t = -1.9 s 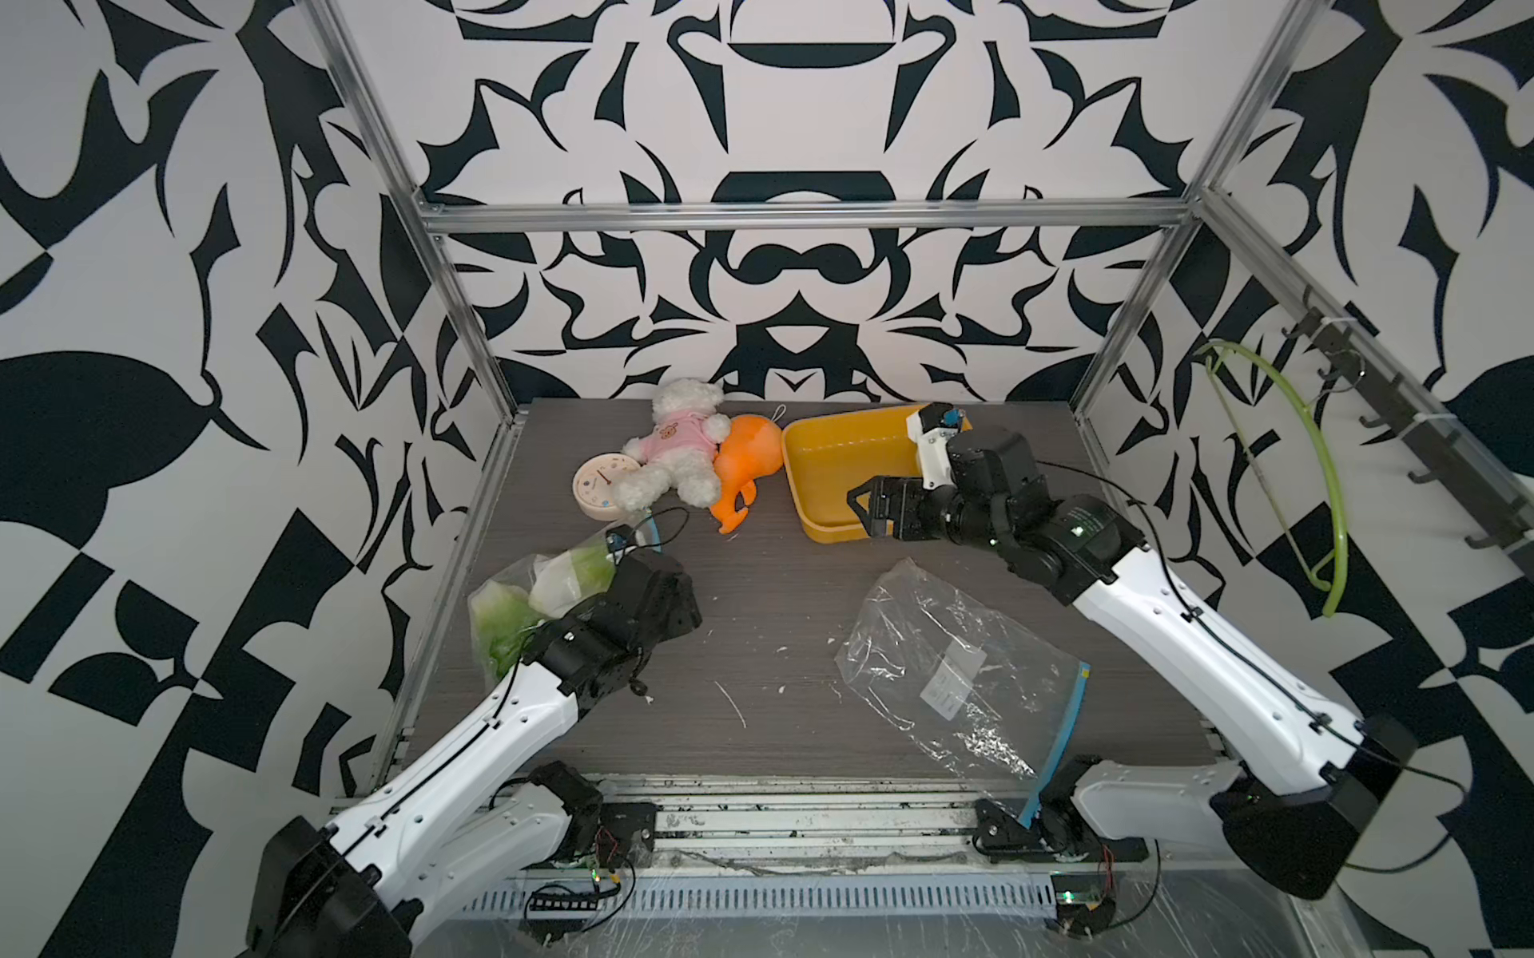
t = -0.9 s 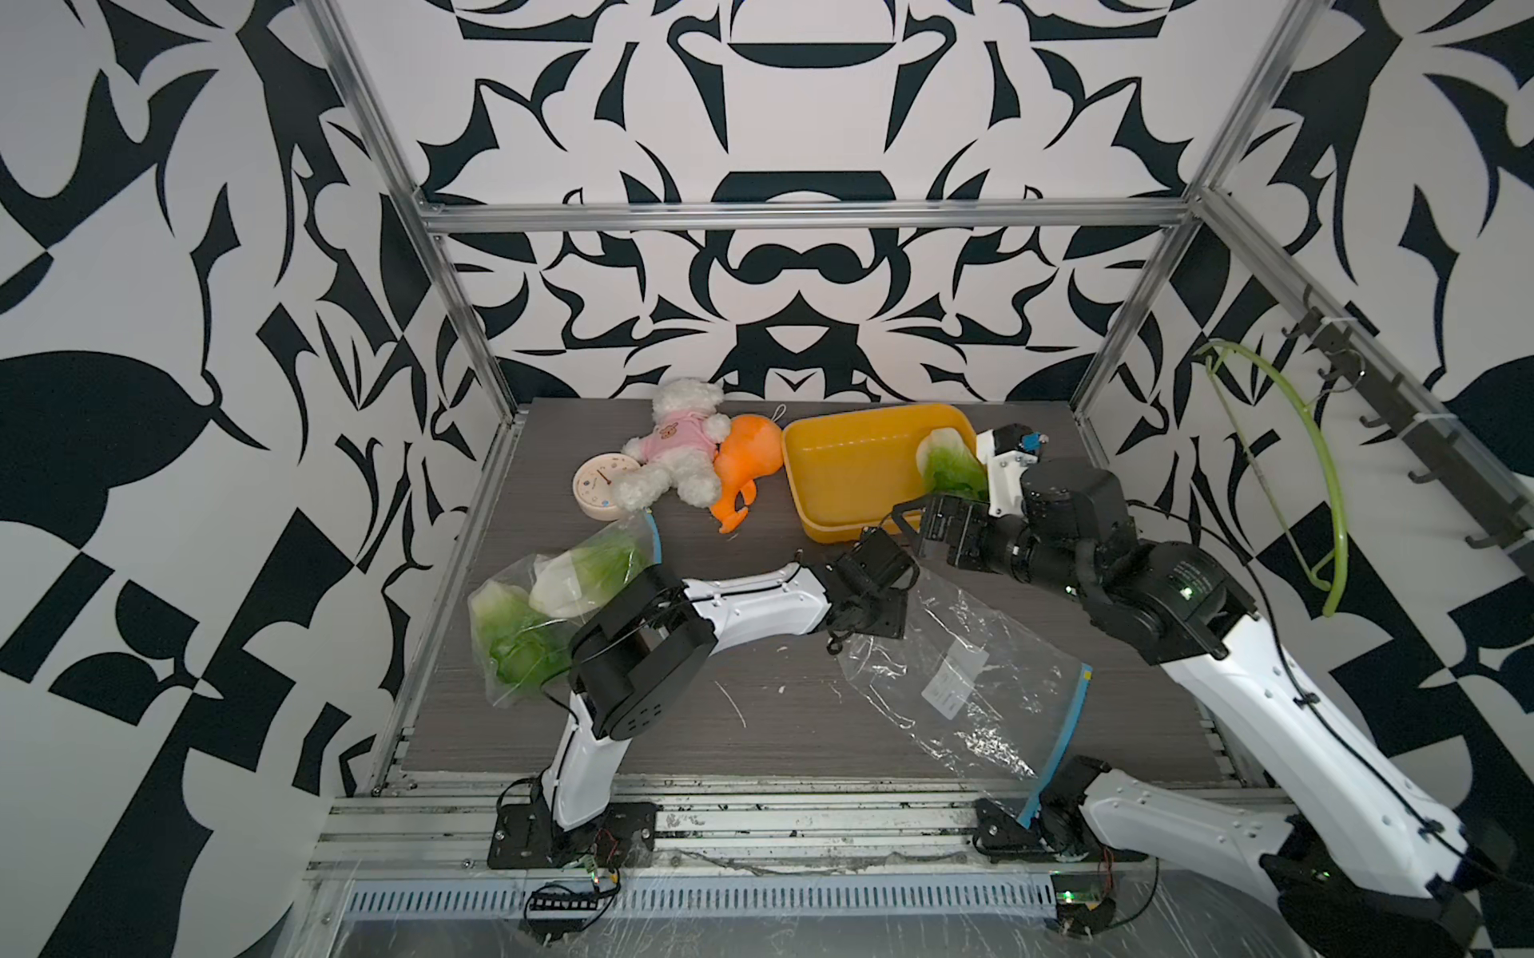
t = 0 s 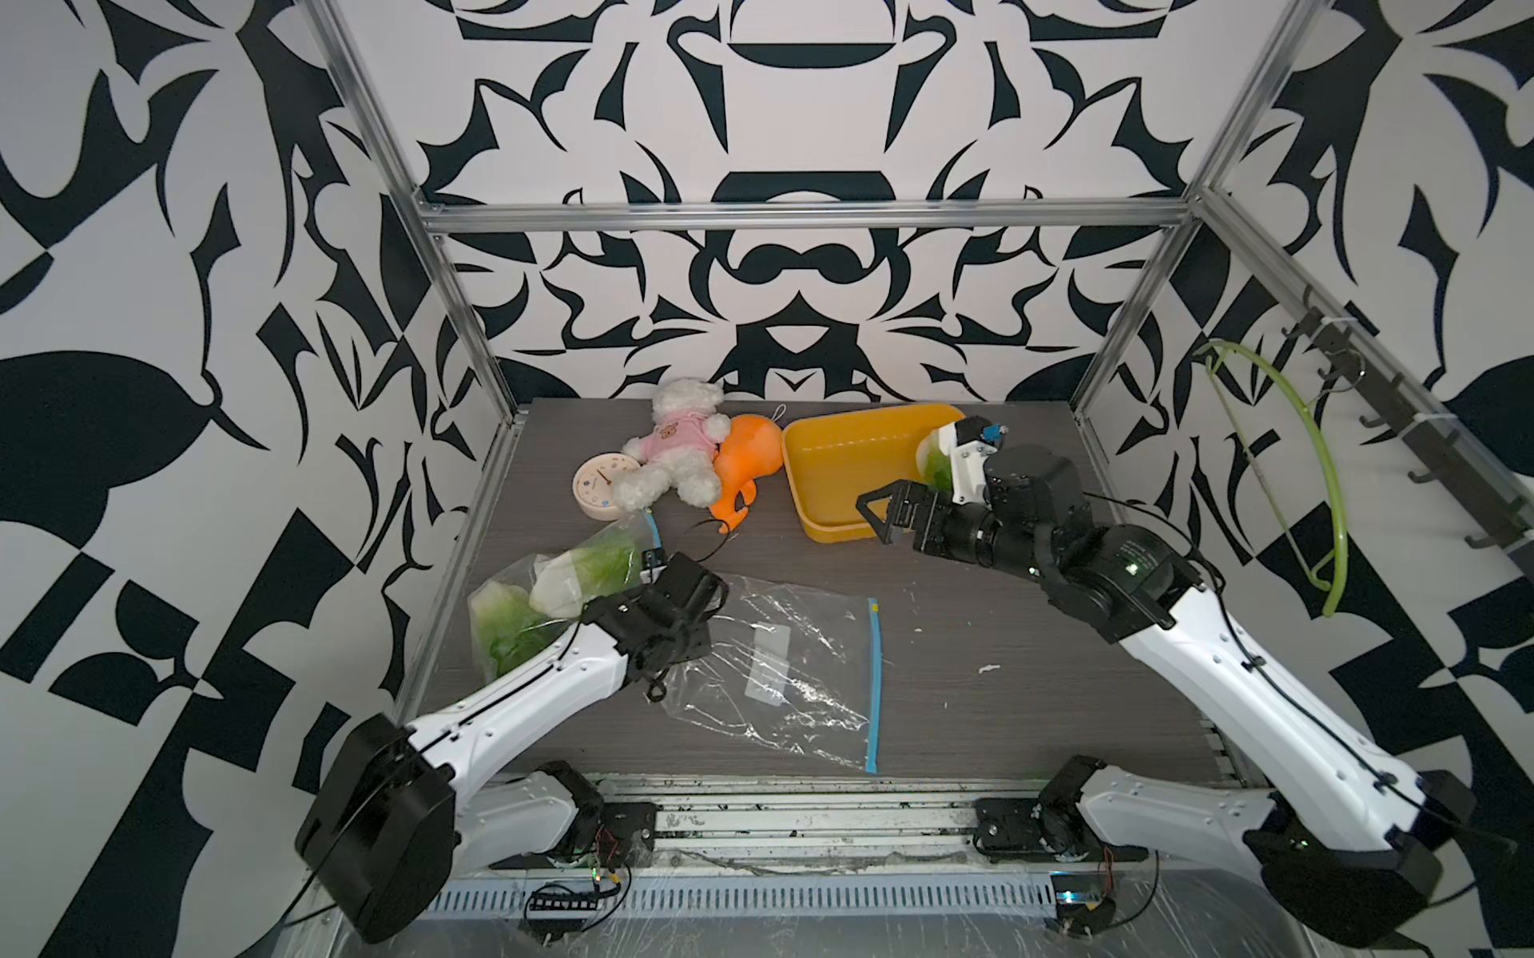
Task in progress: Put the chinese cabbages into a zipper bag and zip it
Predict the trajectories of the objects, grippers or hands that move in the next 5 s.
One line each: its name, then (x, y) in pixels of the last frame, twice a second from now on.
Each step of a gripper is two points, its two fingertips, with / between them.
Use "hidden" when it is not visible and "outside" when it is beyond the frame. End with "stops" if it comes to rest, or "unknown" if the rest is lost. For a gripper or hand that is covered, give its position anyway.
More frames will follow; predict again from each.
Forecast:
clear zipper bag with blue strip: (772, 671) (762, 678) (762, 678) (762, 678) (761, 677) (753, 673) (756, 656) (752, 646) (746, 643) stops
robot's left gripper: (674, 639)/(693, 635) (650, 626)/(691, 614) (747, 620)/(785, 615) (736, 640)/(771, 632) (727, 642)/(760, 633) (727, 643)/(759, 633) (732, 630)/(768, 621) (796, 661)/(840, 664) (799, 648)/(831, 648) (809, 635)/(814, 635) (792, 623)/(792, 623)
robot's right gripper: (860, 502)/(911, 516) (845, 525)/(894, 537) (903, 601)/(954, 609) (876, 651)/(907, 664) (847, 649)/(869, 661) (829, 640)/(836, 643) (826, 627)/(826, 627) (812, 617)/(812, 617) (804, 617)/(805, 617) (804, 615)/(805, 615) (834, 586)/(857, 591)

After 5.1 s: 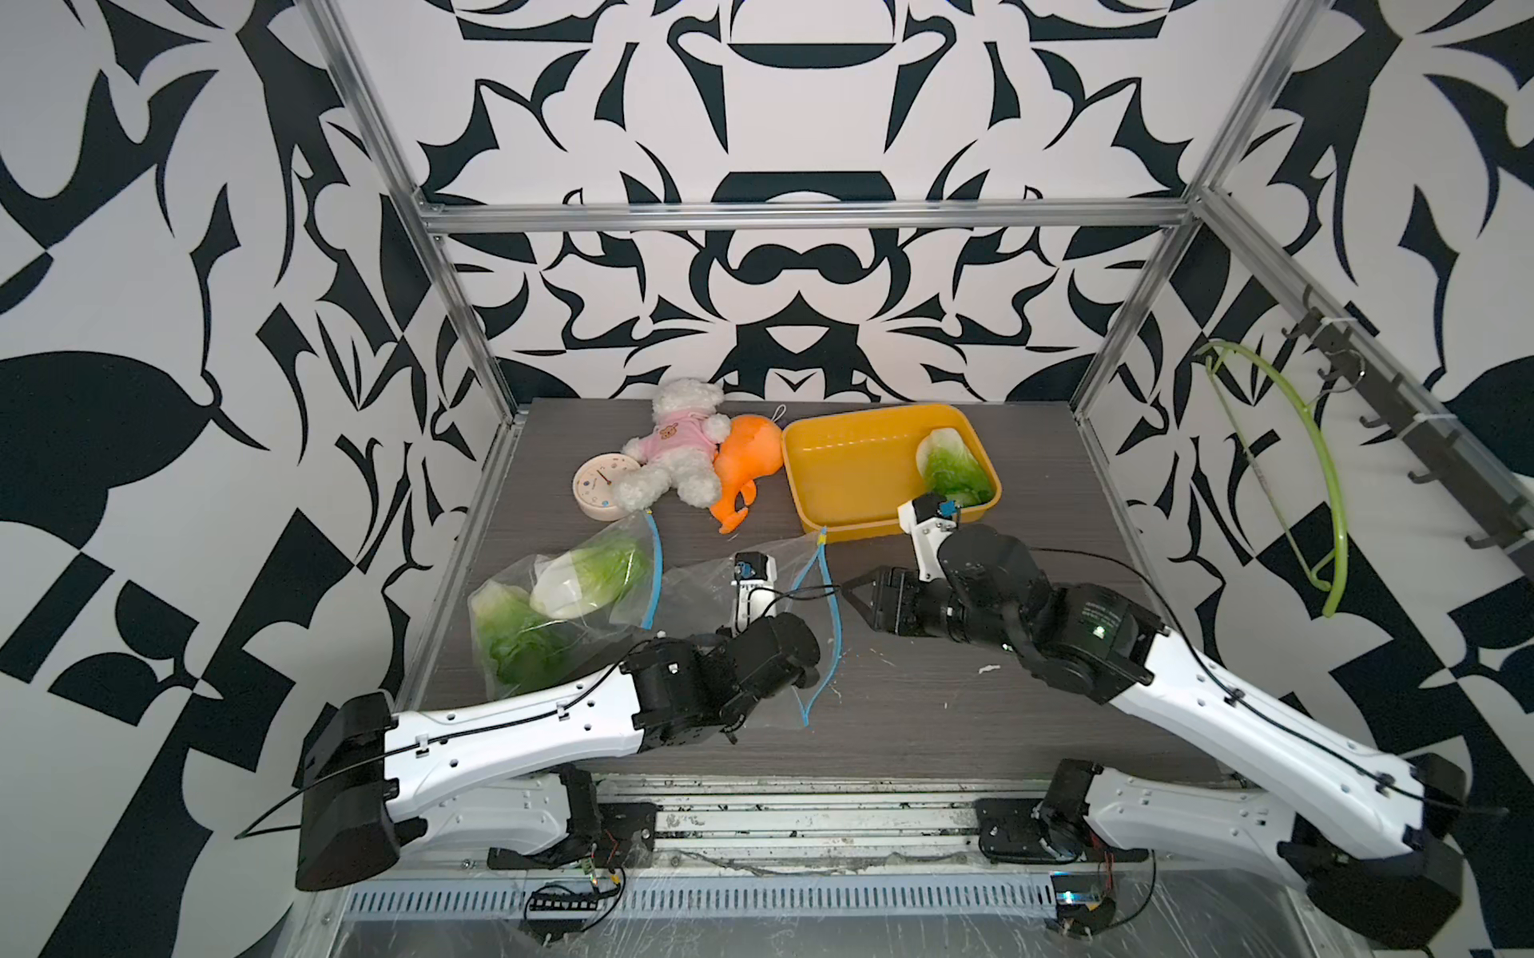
clear zipper bag with blue strip: (741, 630) (741, 618) (762, 592) (762, 594) (769, 590) (775, 585) (771, 580) stops
robot's left gripper: (791, 622)/(791, 622) (788, 609)/(788, 609) (773, 567)/(773, 567) (787, 582)/(787, 582) (765, 548)/(765, 548) (767, 553)/(767, 553) (780, 560)/(780, 560) stops
robot's right gripper: (840, 589)/(868, 593) (820, 618)/(847, 618) (848, 611)/(874, 611) (827, 590)/(859, 590) (855, 593)/(887, 595) (844, 589)/(876, 590) (856, 571)/(889, 569) (915, 507)/(948, 519) (948, 478)/(973, 511) (933, 475)/(955, 510) (928, 465)/(948, 497)

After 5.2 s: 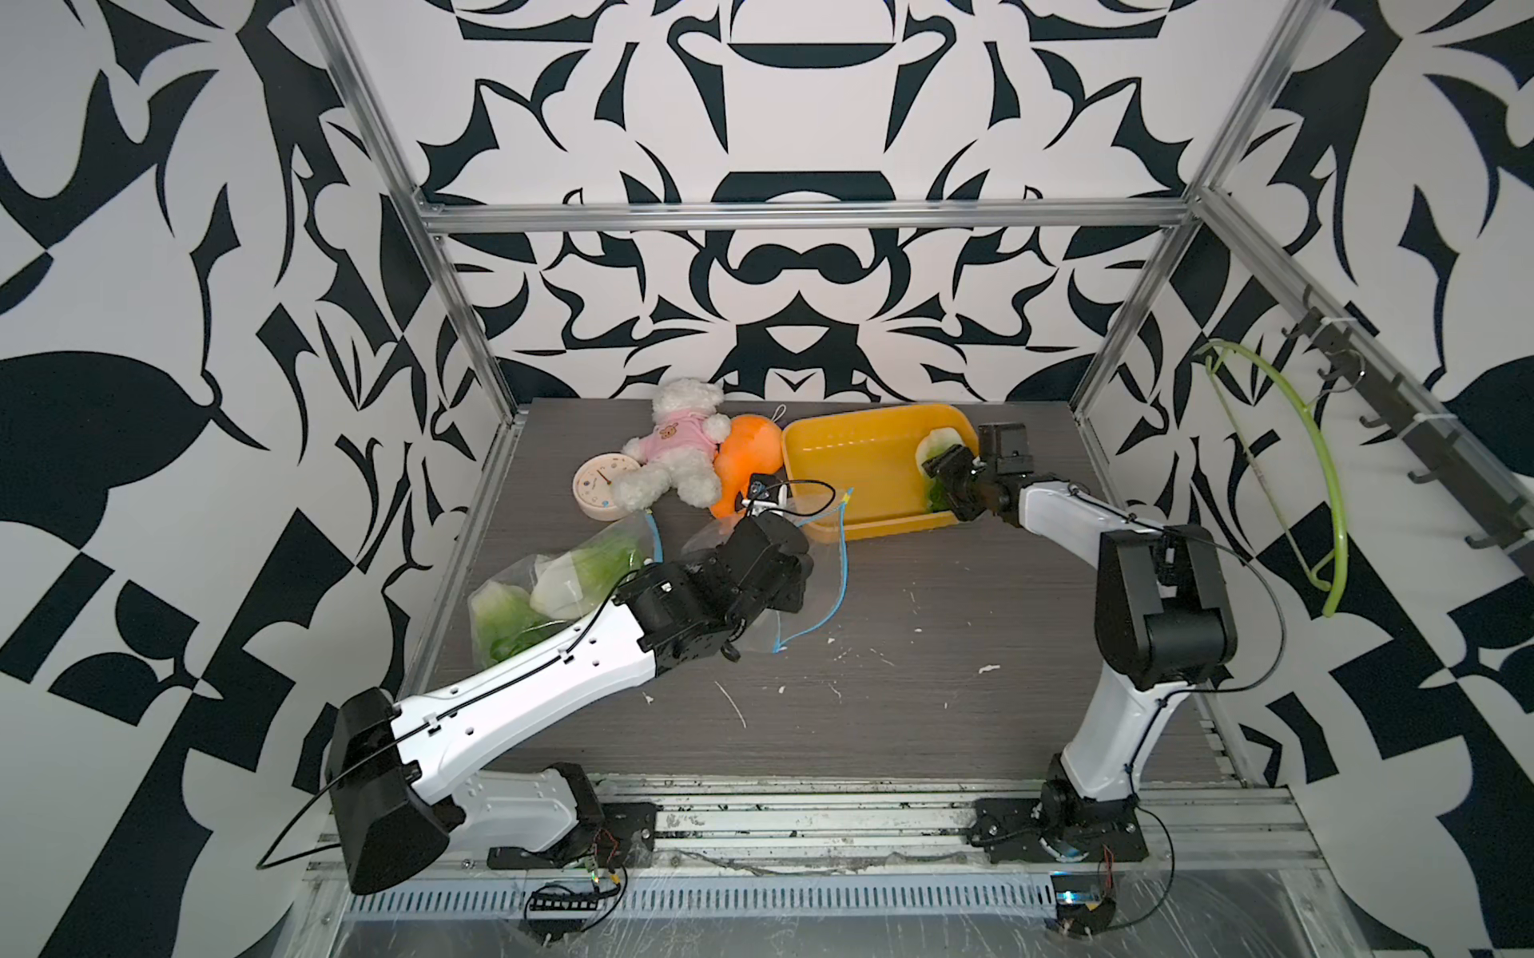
chinese cabbage: (949, 469) (949, 463) (949, 457) (959, 433) (971, 503) (928, 573) (894, 608) (864, 612) (844, 613) (832, 613) (825, 607)
robot's left gripper: (785, 552)/(785, 552) (783, 553)/(783, 553) (782, 552)/(782, 552) (790, 565)/(790, 565) (806, 567)/(806, 567) (808, 566)/(808, 566) (810, 561)/(810, 561) (820, 558)/(820, 558) (825, 561)/(825, 561) (834, 557)/(834, 557) (830, 546)/(830, 546)
robot's right gripper: (931, 462)/(948, 490) (944, 450)/(949, 458) (945, 445)/(946, 446) (964, 433)/(965, 434) (976, 512)/(977, 512) (942, 579)/(942, 579) (917, 620)/(917, 620) (878, 620)/(878, 620) (859, 621)/(860, 621) (834, 604)/(835, 604) (821, 603)/(832, 602)

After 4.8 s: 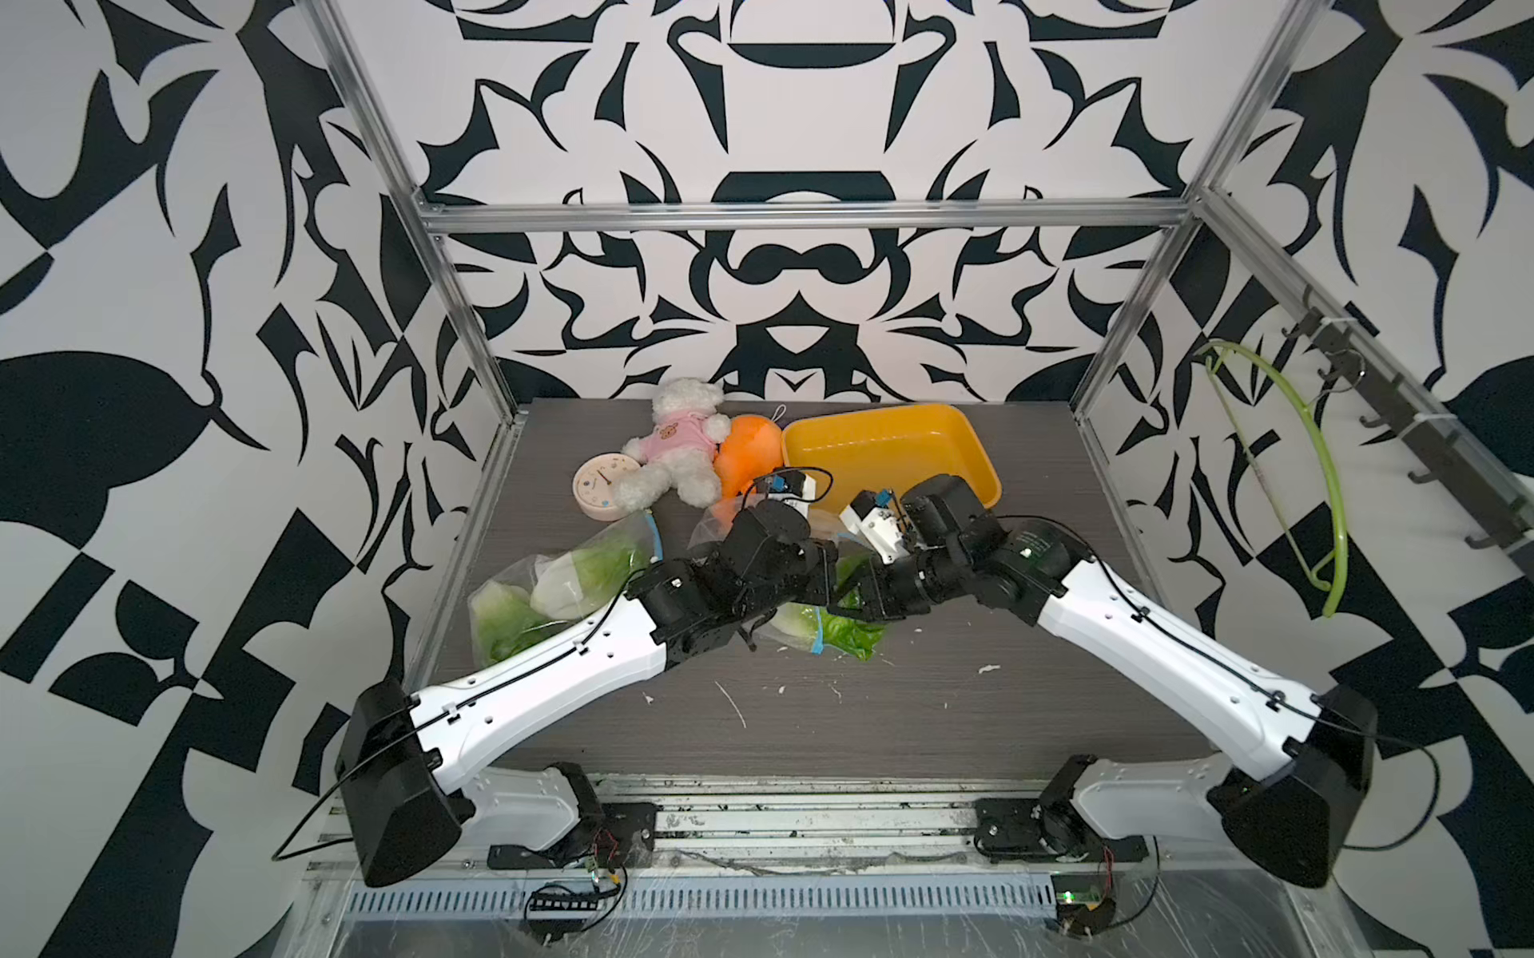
clear zipper bag with blue strip: (781, 577) (810, 584) (805, 587) (803, 587) (809, 582) (827, 577) (850, 571) (841, 569) stops
robot's left gripper: (836, 554)/(836, 554) (817, 542)/(817, 542) (813, 544)/(813, 544) (813, 544)/(813, 544) (813, 543)/(813, 543) (804, 538)/(804, 538) (810, 523)/(810, 523) (821, 519)/(821, 519) (828, 518)/(828, 518) (847, 519)/(847, 519) (852, 513)/(852, 513)
robot's right gripper: (825, 606)/(826, 606) (844, 588)/(861, 584) (880, 626)/(903, 625) (872, 626)/(887, 627) (865, 626)/(865, 626) (873, 587)/(873, 587) (888, 533)/(888, 533) (869, 538)/(869, 538) (874, 555)/(908, 550) (888, 612)/(931, 600) (841, 638)/(883, 628)

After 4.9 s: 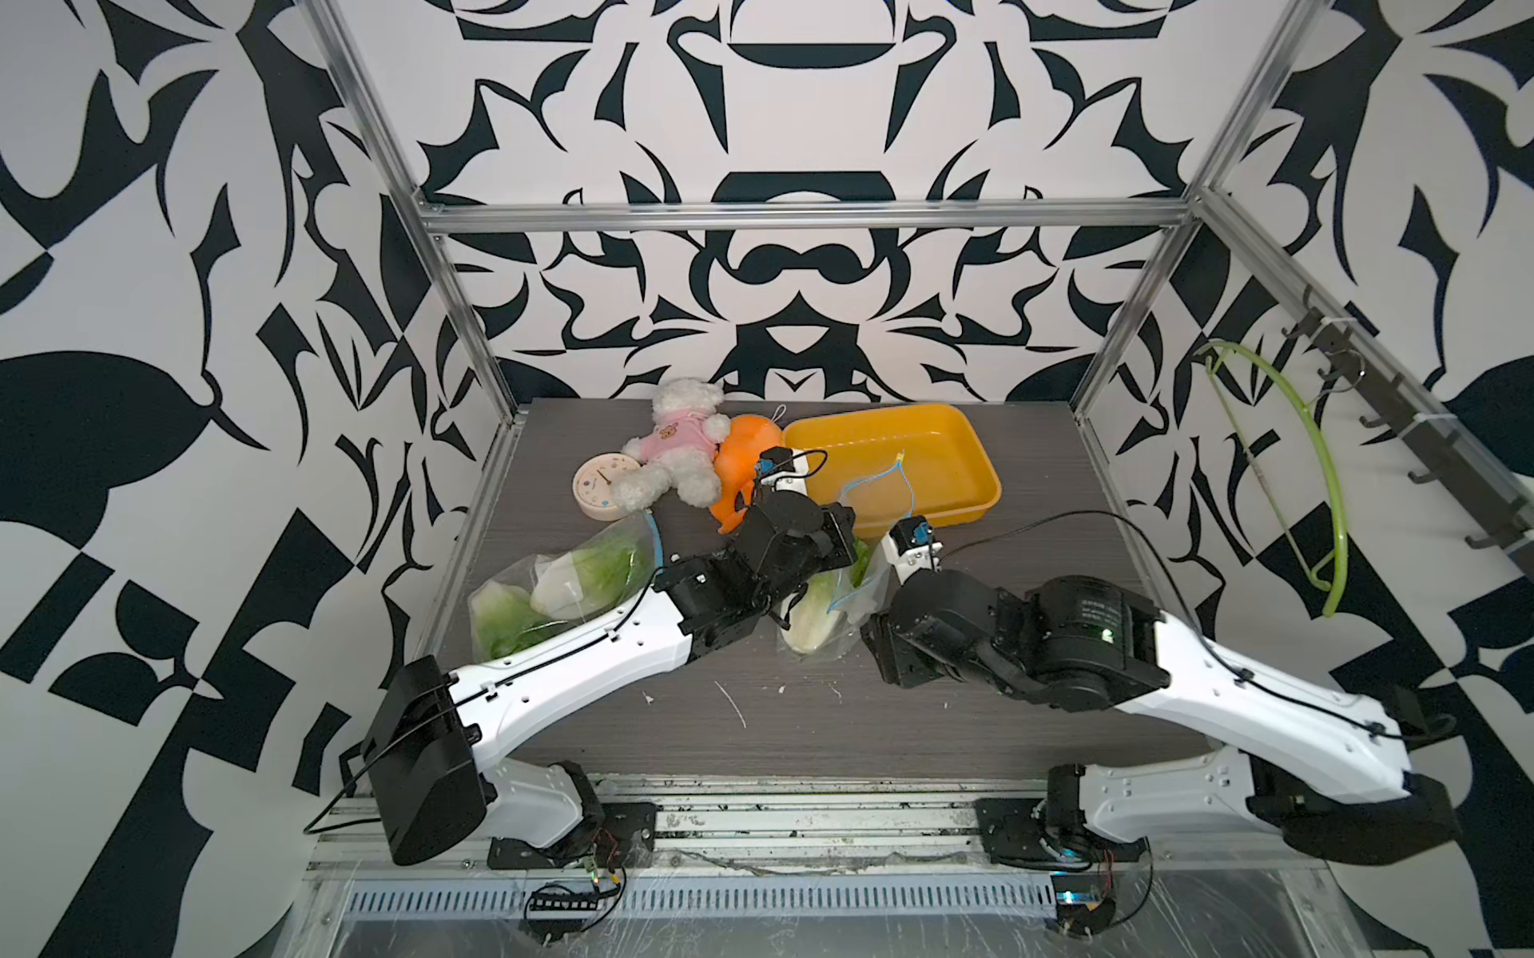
clear zipper bag with blue strip: (841, 563) (844, 560) (846, 558) (847, 557) (848, 554) (850, 548) (845, 554) (834, 588) stops
chinese cabbage: (825, 596) (825, 596) (825, 596) (825, 596) (825, 596) (829, 600) (843, 611) (838, 625) stops
robot's left gripper: (851, 513)/(851, 513) (856, 512)/(856, 512) (858, 507)/(858, 507) (858, 508)/(858, 508) (857, 507)/(857, 507) (784, 482)/(811, 470) (682, 500)/(721, 491) (668, 531)/(711, 539) (697, 577)/(730, 601) (750, 595)/(766, 617) (769, 598)/(769, 598)
robot's right gripper: (856, 636)/(899, 625) (816, 647)/(849, 644) (817, 625)/(842, 627) (829, 597)/(843, 600) (846, 590)/(846, 590) (864, 558)/(864, 558) (852, 525)/(852, 524) (915, 558)/(916, 558) (933, 552)/(934, 551) (926, 553)/(926, 553) (919, 558)/(920, 558)

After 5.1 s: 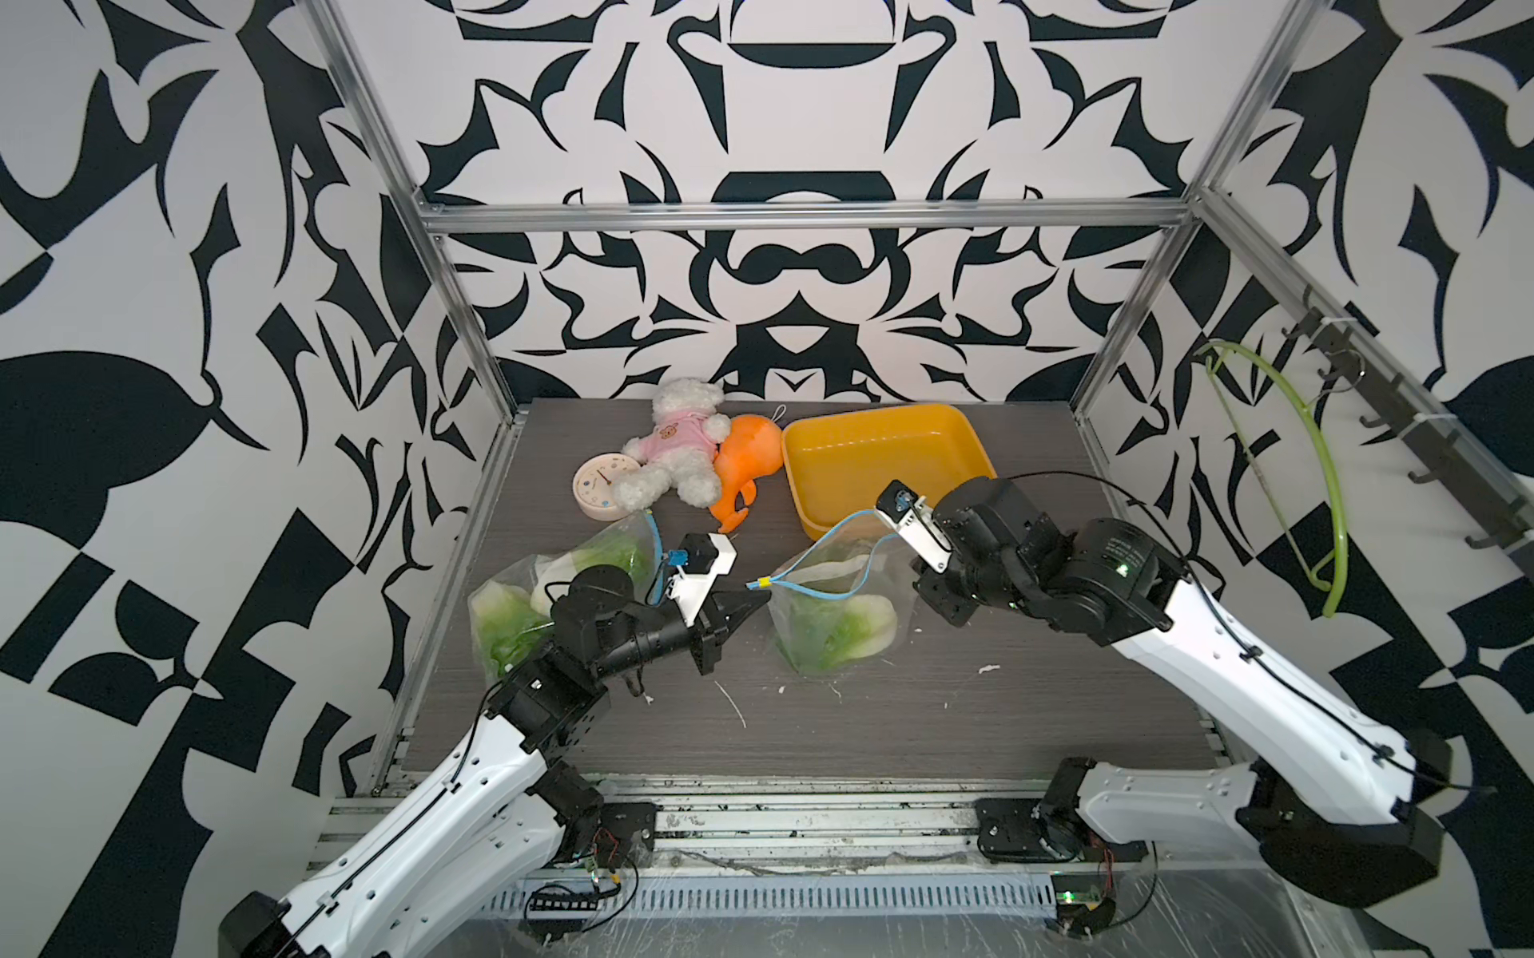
clear zipper bag with blue strip: (841, 594) (850, 605) (853, 608) (853, 608) (853, 608) (853, 608) (855, 607) (837, 610) (815, 616) (805, 613) (784, 599)
chinese cabbage: (839, 627) (825, 638) (820, 642) (818, 643) (817, 644) (816, 643) (814, 641) (791, 646) (767, 652) (763, 649) (744, 630)
robot's left gripper: (770, 593)/(770, 593) (780, 580)/(780, 580) (776, 587)/(776, 587) (775, 583)/(775, 583) (776, 581)/(776, 581) (775, 580)/(776, 580) (777, 575)/(780, 580) (774, 570)/(774, 570) (758, 562)/(758, 562) (731, 553)/(731, 553) (702, 536)/(702, 536)
robot's right gripper: (908, 566)/(918, 554) (825, 560)/(838, 530) (777, 576)/(783, 545) (765, 575)/(769, 550) (764, 572)/(767, 551) (765, 566)/(765, 562) (765, 566)/(766, 562) (769, 560)/(769, 556) (782, 555)/(782, 551) (816, 553)/(817, 550) (858, 557)/(859, 554)

